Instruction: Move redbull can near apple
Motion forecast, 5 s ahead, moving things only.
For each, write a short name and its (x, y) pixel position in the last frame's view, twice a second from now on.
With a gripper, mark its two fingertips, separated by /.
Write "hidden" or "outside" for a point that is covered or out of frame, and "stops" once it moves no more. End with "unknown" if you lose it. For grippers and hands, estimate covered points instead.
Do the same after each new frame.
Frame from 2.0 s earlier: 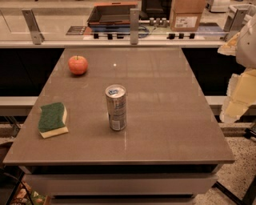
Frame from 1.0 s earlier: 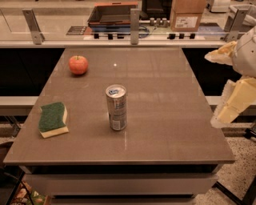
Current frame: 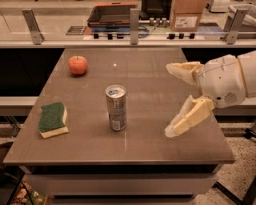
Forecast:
silver Red Bull can: (117, 108) (117, 108) (117, 108) (117, 108) (117, 108) (115, 111) (113, 114) (112, 114) (112, 115) (115, 114) (118, 113)
robot gripper with cream fingers: (167, 66)/(168, 134) (147, 69)/(146, 132) (135, 71)/(130, 131) (125, 72)/(118, 131) (116, 72)/(106, 131) (109, 80)/(102, 120) (102, 88)/(98, 109) (100, 91)/(96, 108) (99, 92)/(96, 108) (104, 91)/(100, 105) (109, 90)/(104, 103)

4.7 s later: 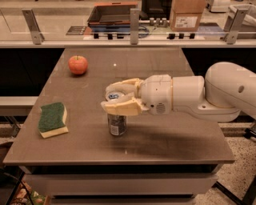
silver Red Bull can: (116, 113) (119, 112) (120, 112) (121, 111) (122, 111) (123, 111) (123, 110) (125, 107) (125, 92) (124, 73) (123, 55)
robot gripper with cream fingers: (106, 90)/(102, 105) (110, 90)/(105, 103) (112, 89)/(107, 102) (113, 89)/(107, 101) (114, 89)/(108, 100) (115, 89)/(110, 100) (116, 88)/(111, 99) (118, 85)/(112, 96) (118, 69)/(112, 80) (116, 51)/(110, 61) (115, 32)/(108, 42)

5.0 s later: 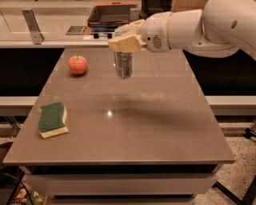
silver Red Bull can: (123, 55) (111, 54) (99, 53) (96, 58) (95, 62) (96, 64) (98, 64) (98, 64) (97, 64) stops
robot gripper with cream fingers: (115, 32)/(108, 42) (103, 32)/(96, 41) (90, 32)/(84, 39) (86, 38)/(81, 45) (86, 42)/(81, 50) (87, 46)/(83, 53) (89, 46)/(84, 54) (89, 46)/(84, 54) (88, 46)/(84, 54) (93, 42)/(82, 59) (98, 38)/(80, 64)

